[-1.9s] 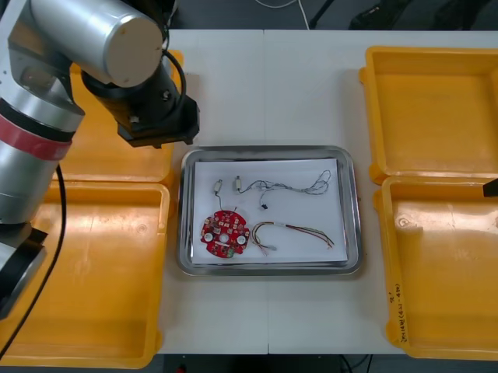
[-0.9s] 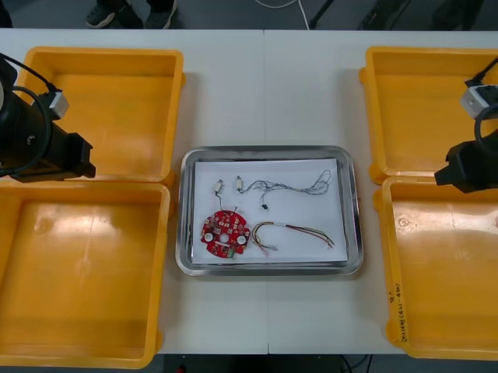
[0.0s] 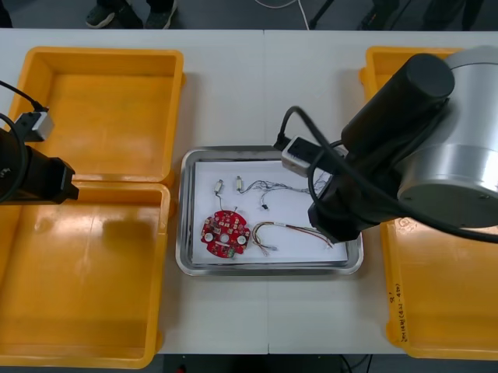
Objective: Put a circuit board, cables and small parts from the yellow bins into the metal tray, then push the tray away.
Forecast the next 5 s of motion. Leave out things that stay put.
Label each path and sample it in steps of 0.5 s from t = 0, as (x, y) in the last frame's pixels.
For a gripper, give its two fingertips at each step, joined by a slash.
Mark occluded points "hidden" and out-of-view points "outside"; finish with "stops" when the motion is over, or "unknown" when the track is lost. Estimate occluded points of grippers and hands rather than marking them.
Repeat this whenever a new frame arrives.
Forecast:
metal tray: (269, 210) (269, 210) (269, 210) (269, 210) (269, 209) (269, 208) (268, 206) (268, 201) (266, 185) (269, 162) (273, 139)
robot's left gripper: (76, 196)/(47, 196) (70, 208)/(42, 209) stops
robot's right gripper: (315, 223)/(330, 199) (296, 258)/(297, 228) (275, 273)/(274, 245) (269, 279)/(268, 251) (271, 281)/(270, 254) (271, 280)/(270, 253) (267, 270)/(267, 263) (268, 263)/(268, 256) (266, 247)/(266, 240) (268, 218)/(267, 212) (272, 192)/(273, 186)

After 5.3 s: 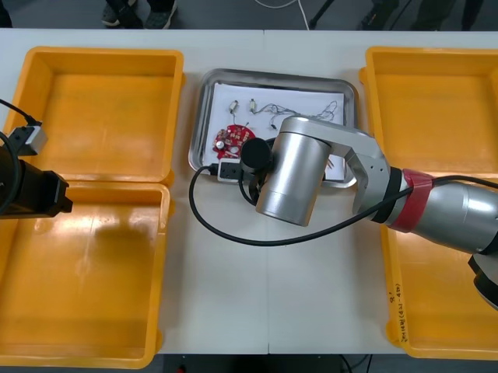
metal tray: (275, 127) (268, 111) (270, 98) (271, 85) (270, 78) (270, 72) stops
robot's right gripper: (270, 180)/(271, 174) (265, 164)/(265, 158) (267, 148)/(267, 143) (268, 134)/(269, 129) (267, 120)/(268, 115) (266, 117)/(267, 112) (265, 127)/(267, 105) (263, 129)/(267, 104) (277, 144)/(284, 116) (289, 163)/(309, 138) (366, 171)/(395, 160)

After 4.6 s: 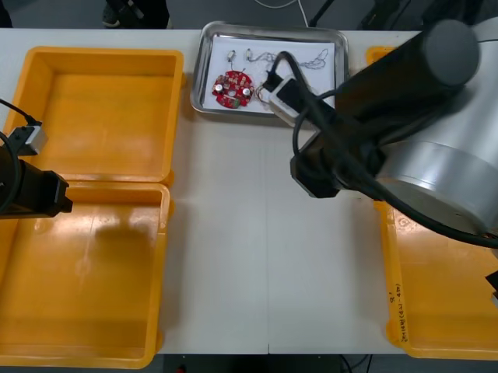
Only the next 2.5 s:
robot's right gripper: (302, 168)/(323, 144) (381, 168)/(411, 161) (453, 164)/(483, 168) (492, 199)/outside (496, 203)/outside outside

